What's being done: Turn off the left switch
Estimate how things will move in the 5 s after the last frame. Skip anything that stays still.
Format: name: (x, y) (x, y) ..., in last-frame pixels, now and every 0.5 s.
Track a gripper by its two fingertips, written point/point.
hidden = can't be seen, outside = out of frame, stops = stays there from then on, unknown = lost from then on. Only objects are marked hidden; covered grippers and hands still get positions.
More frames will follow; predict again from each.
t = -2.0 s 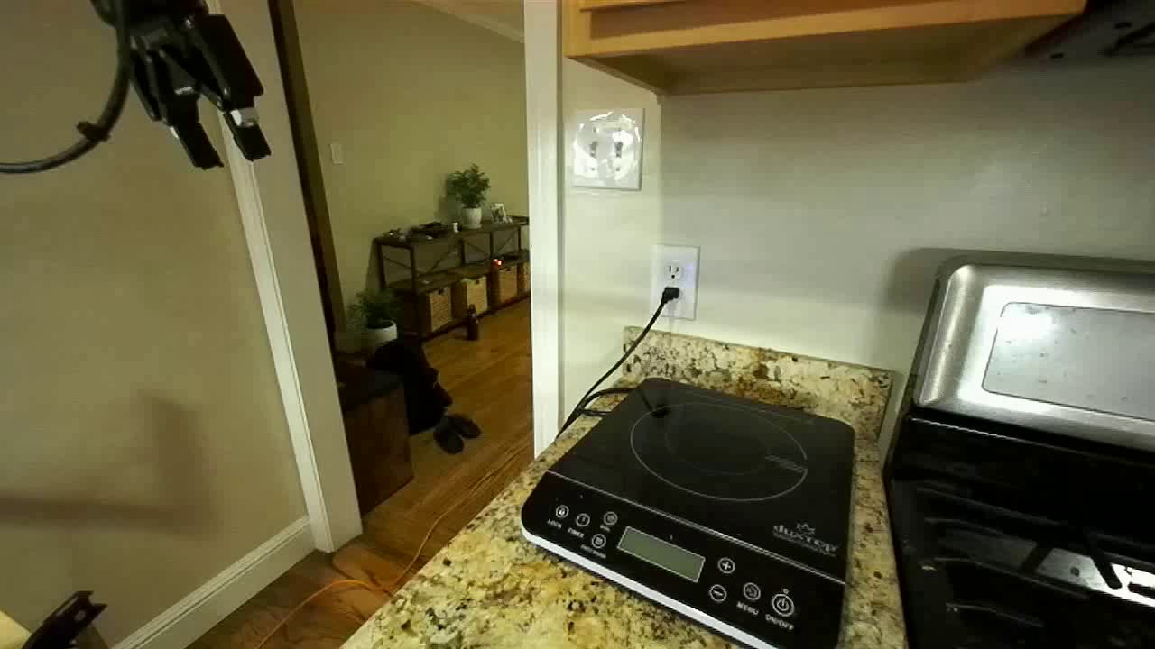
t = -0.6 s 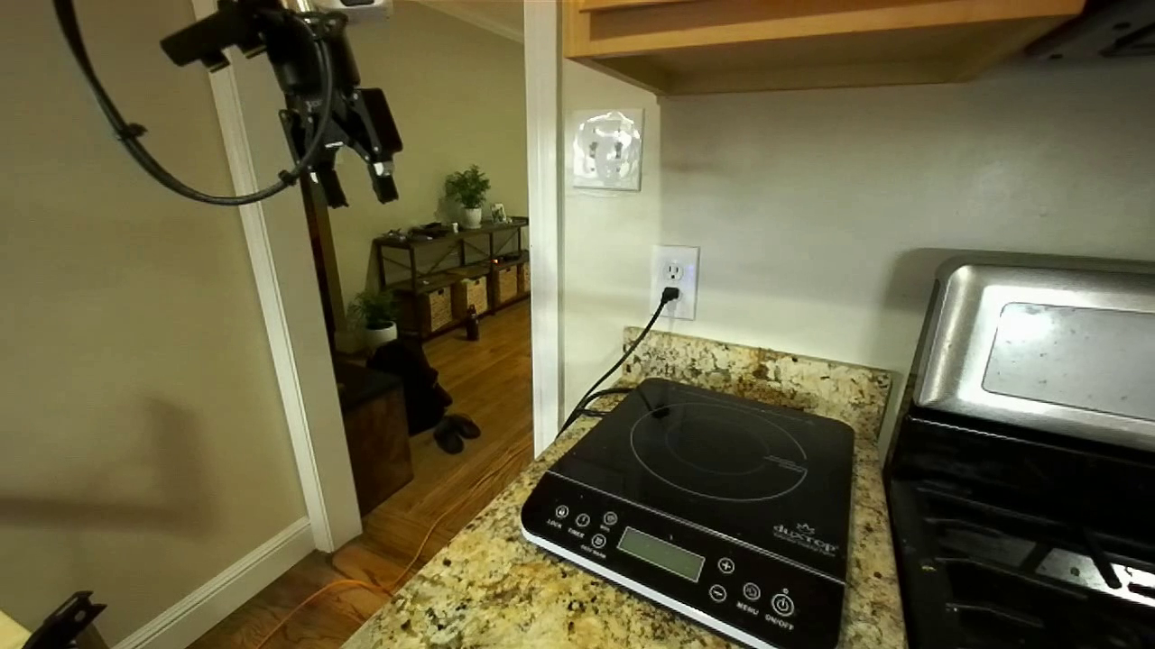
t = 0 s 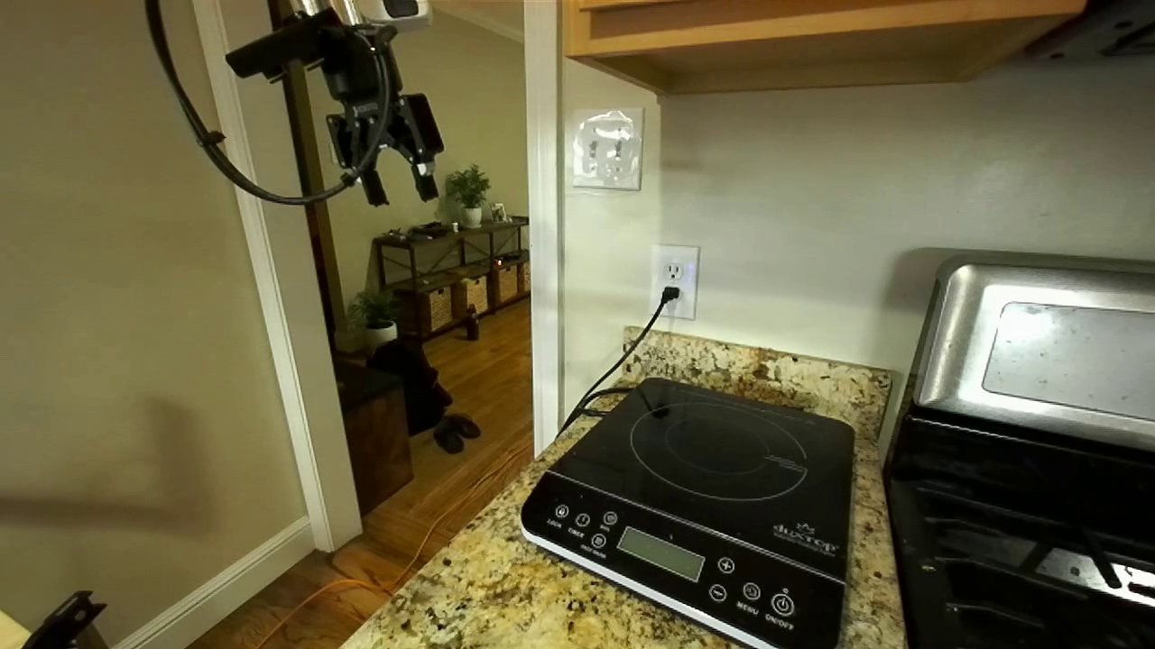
gripper: (430, 198)/(383, 202) (432, 211)/(399, 204) (476, 212)/(458, 191) (496, 213)/(481, 190) (507, 211)/(499, 185) (530, 203)/(529, 172) (534, 202)/(533, 171) (565, 179)/(559, 142) (585, 179)/(577, 140) (598, 178)/(592, 138) (584, 182)/(579, 142)

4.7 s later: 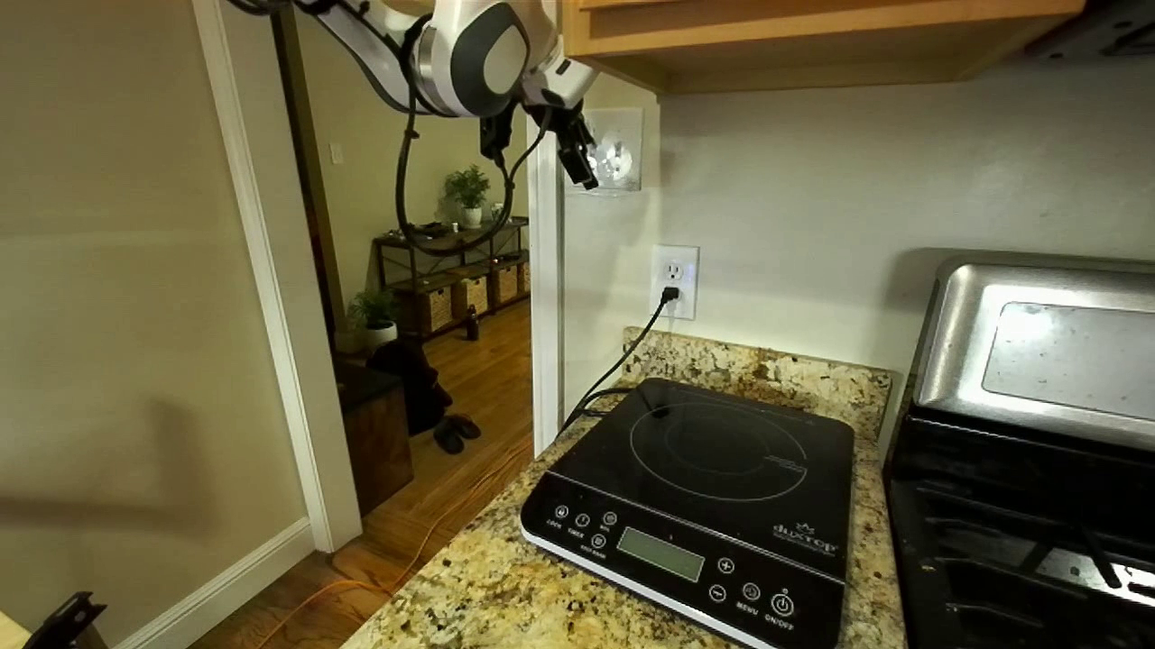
gripper: (594, 184)/(588, 144) (581, 179)/(576, 139) (589, 175)/(584, 134) (598, 180)/(594, 138) (581, 198)/(577, 158) (577, 201)/(574, 160) (572, 186)/(569, 145) (576, 173)/(573, 132) (594, 173)/(590, 131) (591, 184)/(588, 143) (587, 191)/(583, 151)

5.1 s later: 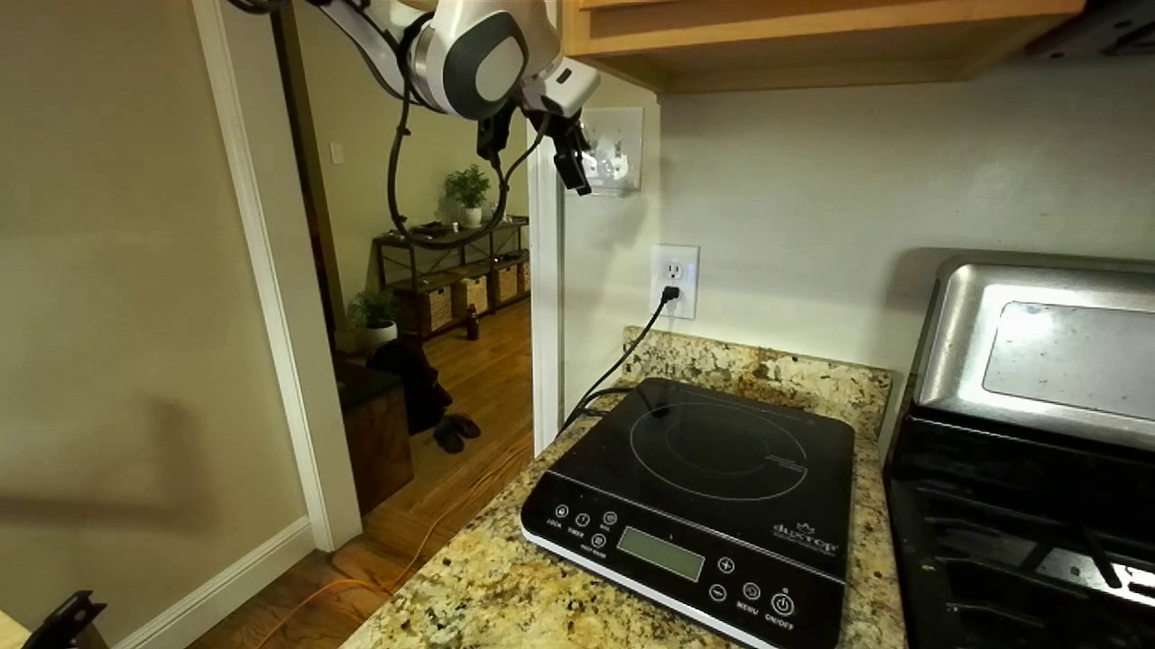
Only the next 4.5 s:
gripper: (587, 191)/(584, 151) (583, 184)/(580, 143) (585, 178)/(581, 137) (593, 178)/(589, 136) (594, 181)/(591, 140) (594, 184)/(590, 144) (597, 203)/(594, 164) (562, 190)/(556, 153) (497, 214)/(490, 185) (455, 259)/(444, 245)

